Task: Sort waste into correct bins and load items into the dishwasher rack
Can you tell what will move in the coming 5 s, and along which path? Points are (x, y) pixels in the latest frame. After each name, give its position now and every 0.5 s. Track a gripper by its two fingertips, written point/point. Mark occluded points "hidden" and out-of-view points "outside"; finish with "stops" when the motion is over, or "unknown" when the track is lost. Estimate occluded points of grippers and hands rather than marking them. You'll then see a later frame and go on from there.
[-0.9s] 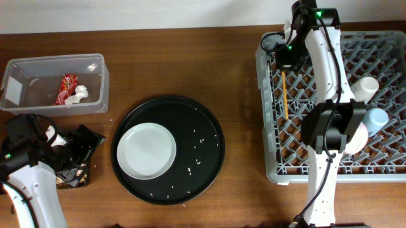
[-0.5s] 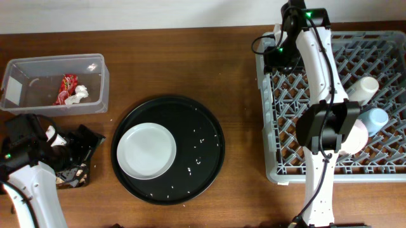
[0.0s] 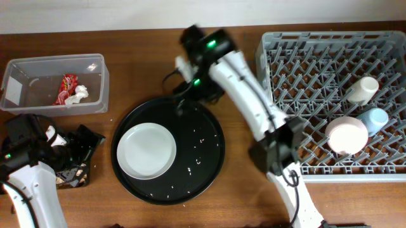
white plate: (147, 151) (147, 151) (217, 106) (287, 61) (343, 34) (322, 48) (314, 58) (315, 61) stops
robot's right gripper: (179, 112)/(204, 101) (171, 146)/(182, 140) (177, 144)/(177, 144) (253, 59)/(253, 59) (378, 41)/(378, 41) (355, 47)/(355, 47) (344, 50)/(345, 50) (337, 34)/(380, 42) (315, 114)/(357, 127) (281, 145)/(314, 156) (281, 135)/(310, 140)

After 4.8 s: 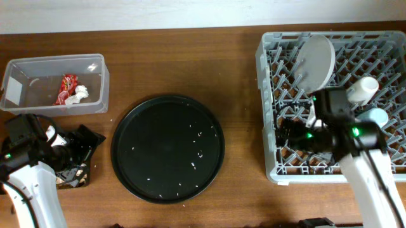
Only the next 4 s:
robot's left gripper: (88, 167)/(104, 137) (88, 167)/(104, 137) (88, 167)/(104, 137) (88, 167)/(104, 137) (86, 171)/(103, 141) (119, 126)/(150, 133) (117, 144)/(150, 149) (105, 144)/(140, 145) (105, 144)/(140, 145)
robot's right gripper: (277, 135)/(309, 145) (282, 138)/(310, 137) (287, 138)/(320, 137) stops

